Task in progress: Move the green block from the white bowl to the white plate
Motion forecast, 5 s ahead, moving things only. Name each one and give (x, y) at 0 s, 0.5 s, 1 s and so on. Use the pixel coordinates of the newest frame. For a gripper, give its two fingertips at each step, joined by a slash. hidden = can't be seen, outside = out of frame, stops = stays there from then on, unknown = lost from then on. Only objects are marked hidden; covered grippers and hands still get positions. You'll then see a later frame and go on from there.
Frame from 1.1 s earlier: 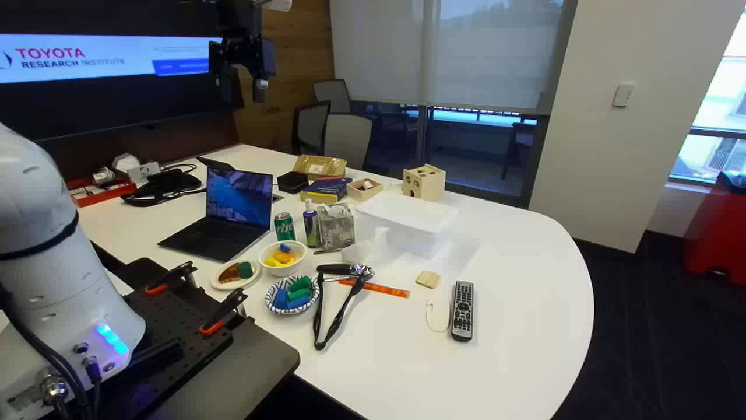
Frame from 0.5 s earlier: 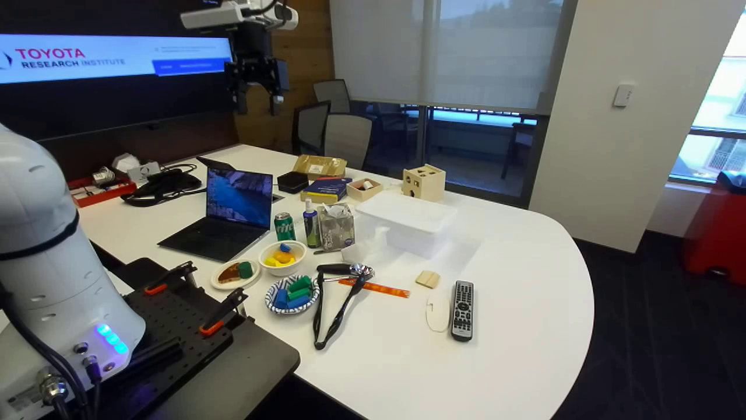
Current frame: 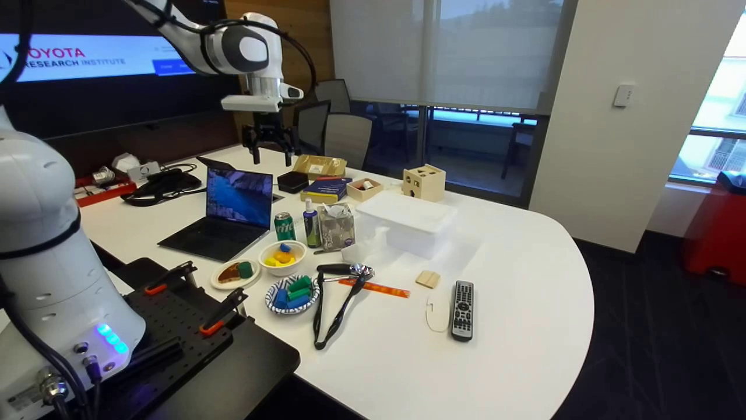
blue-green block: (284, 249) (284, 249) (284, 249) (284, 249) (284, 249) (282, 247) (284, 246) (275, 228) (251, 227) (244, 239) (244, 252)
gripper: (289, 165)/(259, 163) (288, 212)/(262, 208) (290, 231)/(265, 226) (295, 240)/(270, 236) (297, 247)/(275, 244) (288, 249)/(277, 248) (290, 249)/(279, 247) (284, 236)/(273, 234) (255, 231)/(243, 227) (242, 247)/(231, 243) (246, 258)/(235, 254)

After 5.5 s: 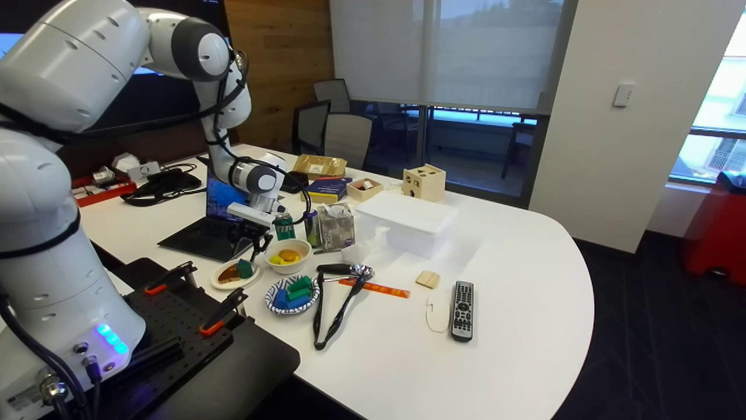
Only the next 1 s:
gripper: (252, 260)/(236, 255) (260, 250)/(233, 244) (261, 220)/(233, 216)

